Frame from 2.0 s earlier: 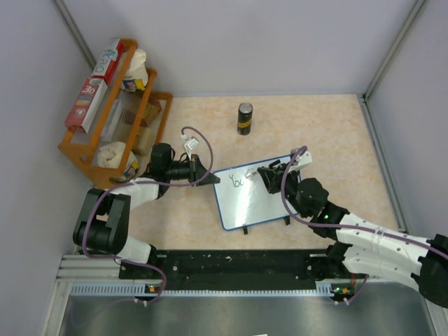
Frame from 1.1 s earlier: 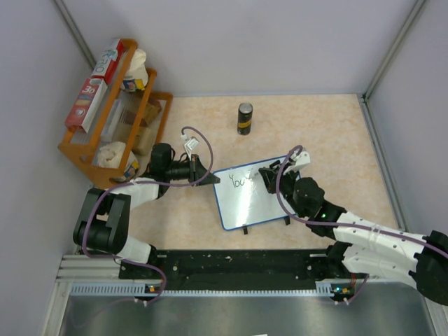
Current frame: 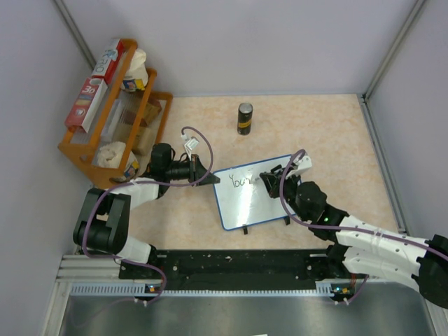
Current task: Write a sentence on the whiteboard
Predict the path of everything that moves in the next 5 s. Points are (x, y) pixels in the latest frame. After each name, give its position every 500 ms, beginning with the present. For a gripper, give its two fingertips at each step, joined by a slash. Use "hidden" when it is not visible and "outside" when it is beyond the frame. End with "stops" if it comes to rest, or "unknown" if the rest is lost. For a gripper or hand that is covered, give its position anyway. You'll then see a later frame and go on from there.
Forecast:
robot's right gripper: (263, 173)/(264, 172) (263, 169)/(264, 169) (265, 167)/(266, 167) (266, 167)/(267, 167) (268, 167)/(268, 167) (266, 169)/(267, 169) (266, 170)/(267, 170) (269, 169)/(270, 169) (270, 166)/(271, 165) (266, 167)/(267, 167) (268, 171)/(269, 171)

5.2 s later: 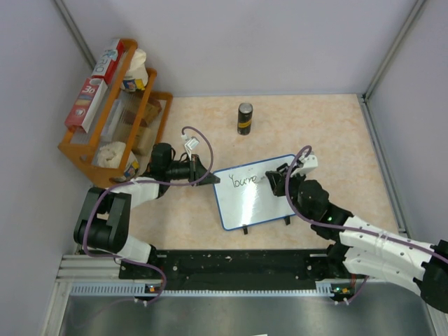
whiteboard marker: (272, 171) (274, 171) (280, 169) (287, 166) (291, 165) (290, 166) (285, 167) (280, 166) (278, 165) stops
robot's right gripper: (269, 171)/(270, 171) (271, 171)/(272, 171) (278, 166)/(279, 166) (286, 161)/(287, 161) (287, 165)/(288, 165) (287, 164)/(288, 164) (284, 166)/(285, 166) (278, 165)/(279, 165) (274, 163)/(275, 163) (273, 164)/(274, 163) (277, 161)/(278, 161)

